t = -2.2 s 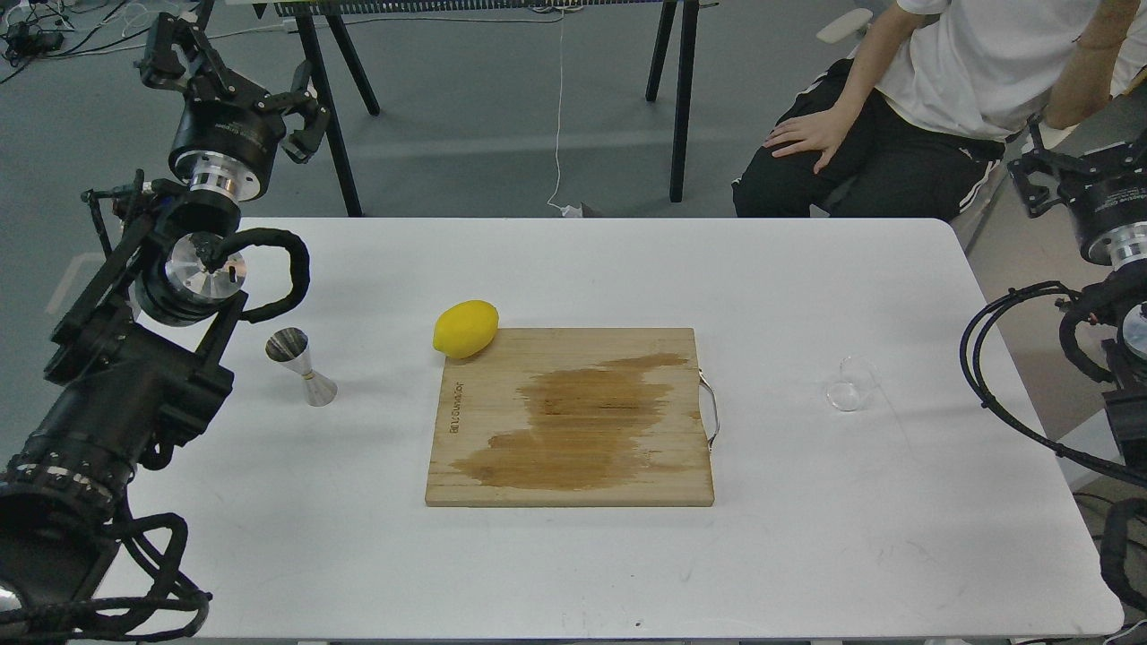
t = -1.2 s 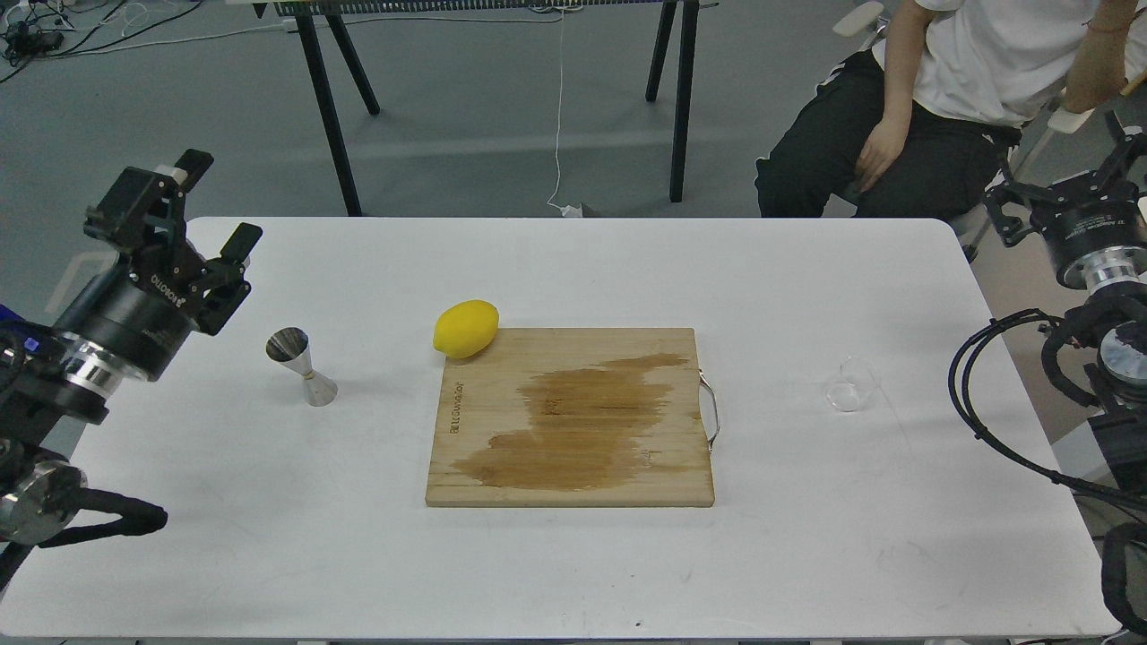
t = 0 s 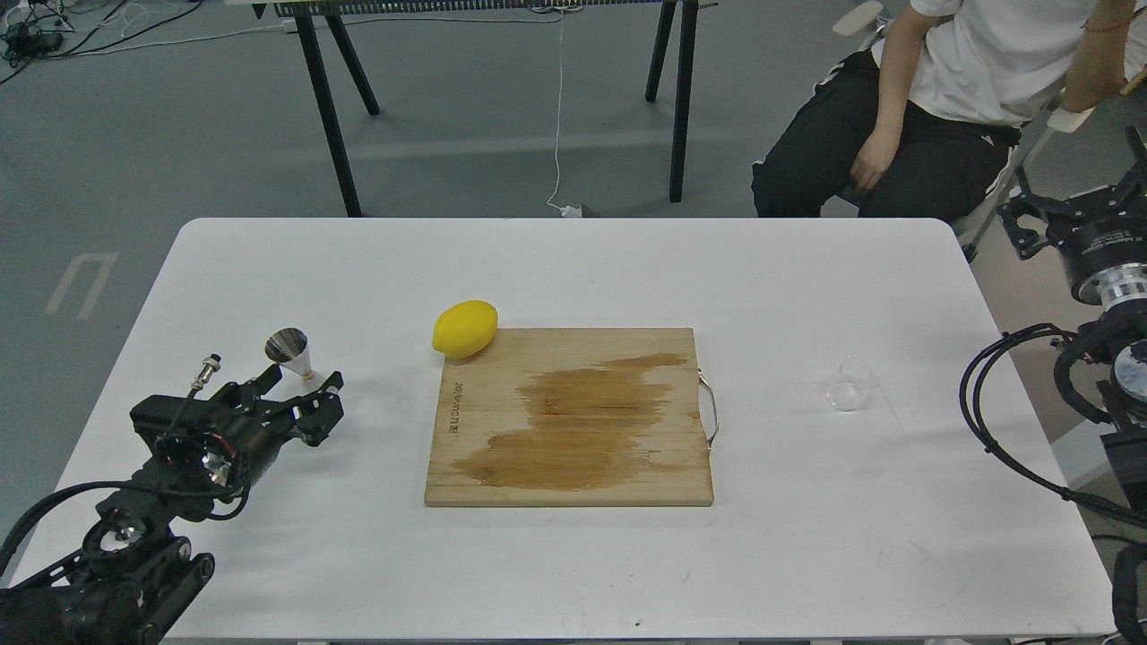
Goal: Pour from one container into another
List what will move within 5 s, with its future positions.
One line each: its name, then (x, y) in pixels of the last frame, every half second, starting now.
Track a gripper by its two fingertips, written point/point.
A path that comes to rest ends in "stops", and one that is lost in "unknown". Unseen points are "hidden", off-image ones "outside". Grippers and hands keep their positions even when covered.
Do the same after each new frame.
steel jigger: (301, 366) (307, 336) (367, 297) (508, 298) (559, 353) (552, 365) stops
robot's left gripper: (327, 374)/(276, 368) (315, 355)/(307, 354) (357, 252)/(350, 251) (546, 311)/(540, 308) (568, 361)/(555, 353) (568, 369)/(539, 351) (574, 373)/(528, 346) (582, 384)/(535, 356) (574, 400)/(527, 371) (499, 386)/(453, 358) (420, 300)/(368, 272)
robot's right gripper: (1122, 140)/(1021, 173) (1118, 142)/(1018, 175) (1128, 139)/(1026, 171) (1141, 155)/(1039, 186) (1143, 165)/(1041, 195) stops

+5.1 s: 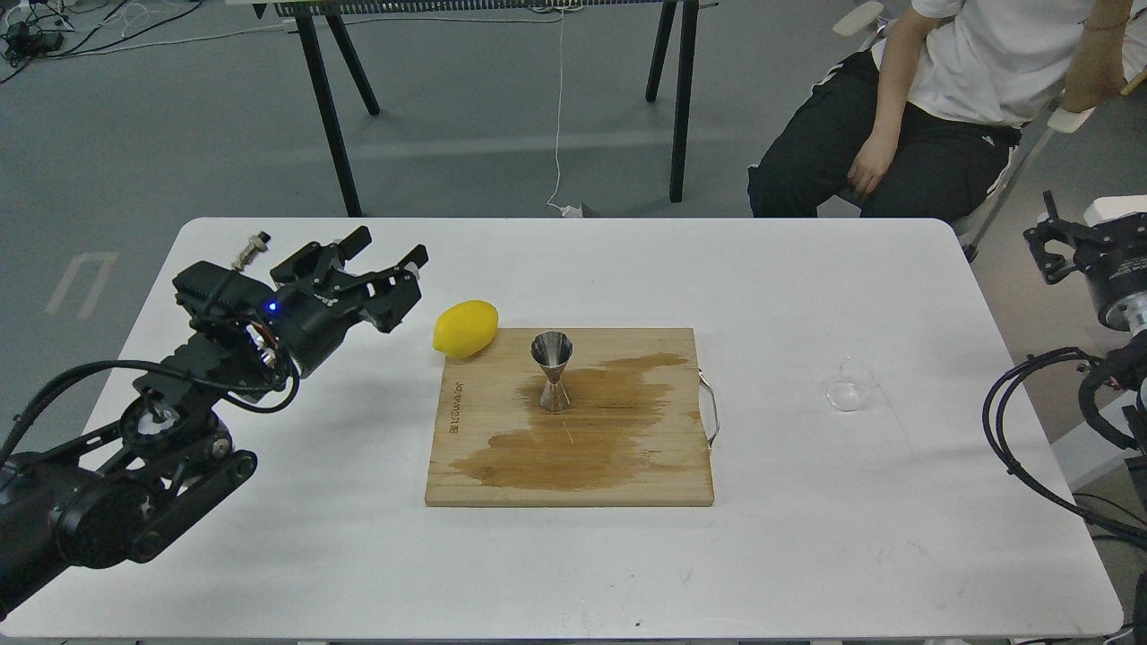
small clear glass cup: (851, 383) (851, 383) (851, 383) (851, 383) (851, 383) (846, 378) (797, 332) (708, 295) (611, 284) (576, 294) (567, 308)
robot's left gripper: (412, 252)/(356, 234) (294, 66)/(322, 138) (215, 74)/(296, 133) (202, 64)/(285, 123) (186, 61)/(271, 120) (183, 60)/(268, 120) (173, 55)/(260, 115) (159, 47)/(247, 109) stops
robot's right gripper: outside/(1049, 200) (1133, 274)/(1032, 293) (1013, 409)/(932, 420) (925, 382)/(854, 395) (881, 387)/(819, 402) (857, 386)/(823, 392) (837, 368)/(812, 373) (698, 277)/(677, 298) (601, 260)/(592, 289) (572, 272)/(570, 300) (565, 284)/(569, 309)

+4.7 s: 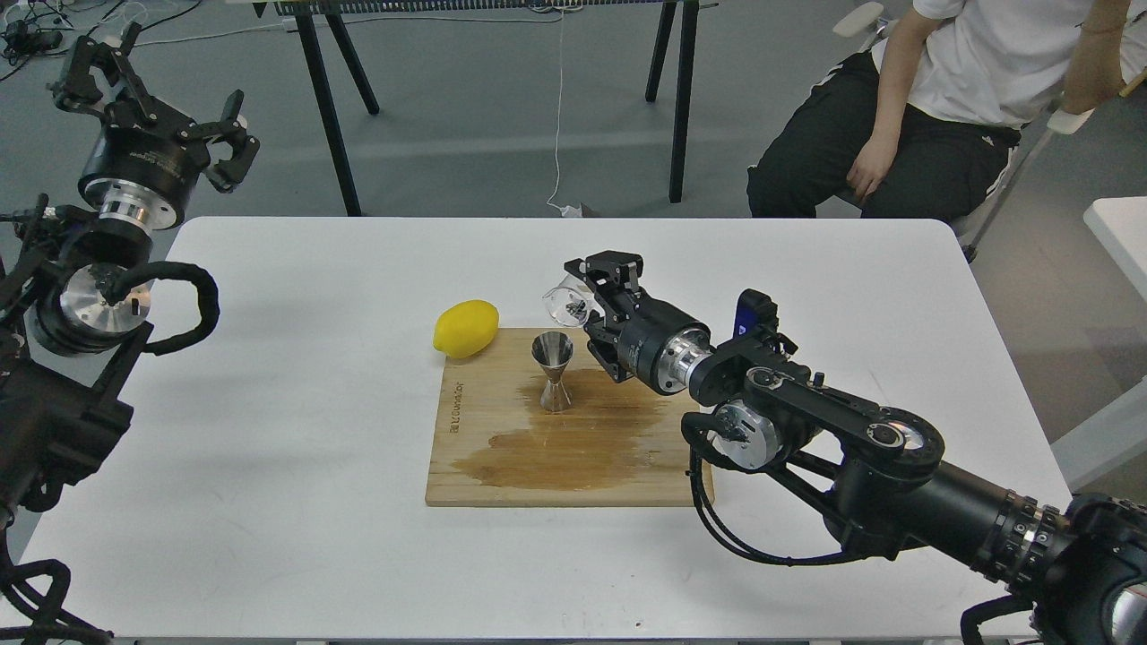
small clear glass cup: (570, 303) (565, 308) (561, 308) (555, 311) (546, 309) (559, 287) (654, 260) (819, 305) (860, 360) (850, 375) (848, 376)
robot's right gripper: (572, 278)/(572, 305) (558, 283)/(564, 306) (549, 287)/(557, 308) (550, 283)/(562, 300) (538, 290)/(552, 303) (531, 284)/(547, 292) (672, 188)/(672, 214) (881, 279)/(852, 294) (858, 352)/(830, 359) (855, 371)/(819, 378) (849, 369)/(820, 376)

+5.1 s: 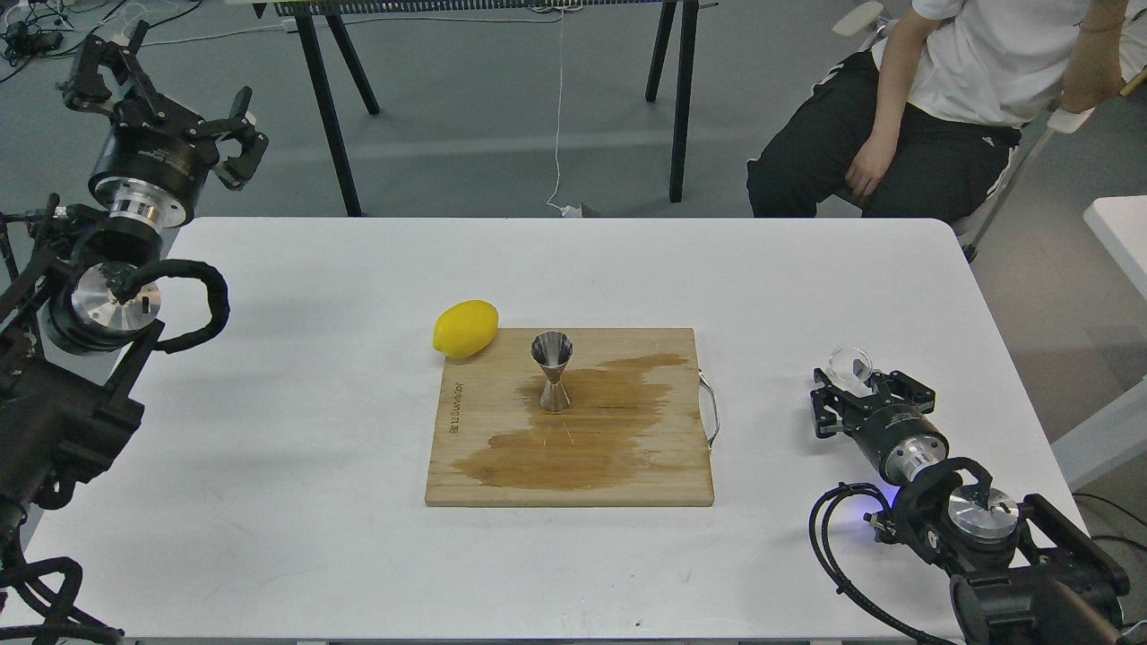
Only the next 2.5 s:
robot's left gripper: (161, 49)/(250, 109) (161, 49)/(250, 109) (161, 49)/(249, 109) (161, 48)/(250, 109) (158, 47)/(247, 108) (185, 53)/(271, 112)
robot's right gripper: (851, 369)/(818, 377) (865, 369)/(813, 380) (858, 370)/(814, 379) (875, 373)/(811, 386) (865, 256)/(797, 281) (1024, 39)/(930, 91)

